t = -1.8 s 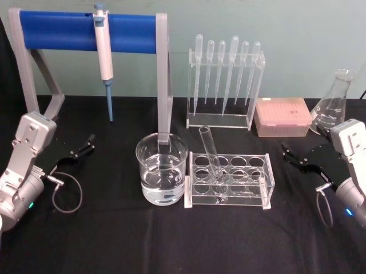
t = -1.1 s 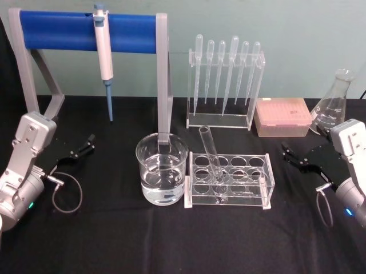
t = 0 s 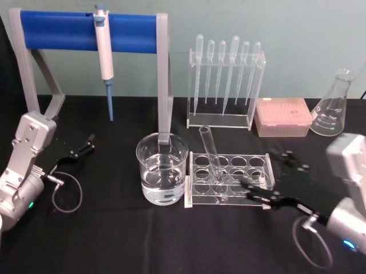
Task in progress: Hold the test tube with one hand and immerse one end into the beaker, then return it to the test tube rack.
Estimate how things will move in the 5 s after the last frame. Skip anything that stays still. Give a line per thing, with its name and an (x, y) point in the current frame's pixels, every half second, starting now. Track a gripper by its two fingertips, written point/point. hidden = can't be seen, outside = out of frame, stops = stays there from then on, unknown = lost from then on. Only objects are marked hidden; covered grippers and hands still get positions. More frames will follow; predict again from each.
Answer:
glass test tube: (213, 164) (213, 164) (213, 164) (220, 149) (227, 134) (231, 127) stops
robot's right gripper: (240, 183)/(267, 156) (201, 173)/(223, 143) (197, 163)/(212, 143) (207, 152)/(212, 145) (221, 123)/(228, 117) (225, 117)/(233, 111) stops

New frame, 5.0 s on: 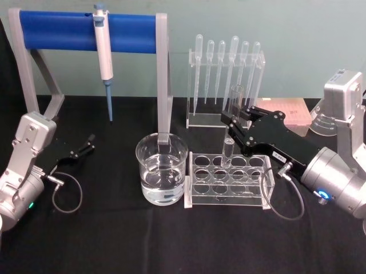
glass test tube: (232, 127) (232, 127) (231, 125) (225, 116) (220, 107) (189, 111) (164, 121) (161, 143) stops
robot's right gripper: (225, 118)/(232, 112) (225, 118)/(232, 112) (225, 118)/(232, 112) (225, 118)/(232, 112) (210, 96)/(218, 90) (163, 87)/(170, 80) (156, 117)/(162, 111) (154, 139)/(160, 133) stops

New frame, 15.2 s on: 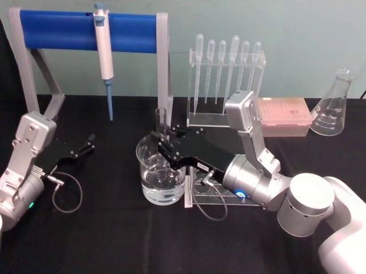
glass test tube: (162, 144) (162, 112) (201, 92) (210, 112) (220, 132) (222, 145) (220, 152) (217, 160) stops
robot's right gripper: (154, 137)/(160, 131) (154, 103)/(161, 96) (195, 86)/(203, 79) (214, 117)/(221, 111) (217, 127)/(225, 121) (215, 138)/(222, 133) (211, 146)/(218, 141) (206, 152)/(223, 140) (233, 163)/(266, 141) (291, 152)/(328, 140) (294, 161)/(330, 151)

